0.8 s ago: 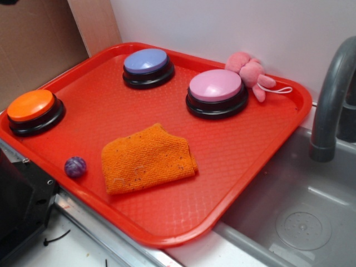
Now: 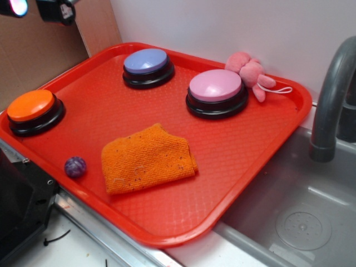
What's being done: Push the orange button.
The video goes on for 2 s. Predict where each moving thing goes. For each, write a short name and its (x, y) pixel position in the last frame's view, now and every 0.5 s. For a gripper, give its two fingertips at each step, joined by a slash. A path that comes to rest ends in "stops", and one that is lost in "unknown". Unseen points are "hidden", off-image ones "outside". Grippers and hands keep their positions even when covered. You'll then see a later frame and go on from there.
robot's right gripper: (27, 18)/(66, 23) (15, 58)/(57, 62) (8, 81)/(47, 85) (23, 97)/(60, 101) (16, 90)/(54, 95)

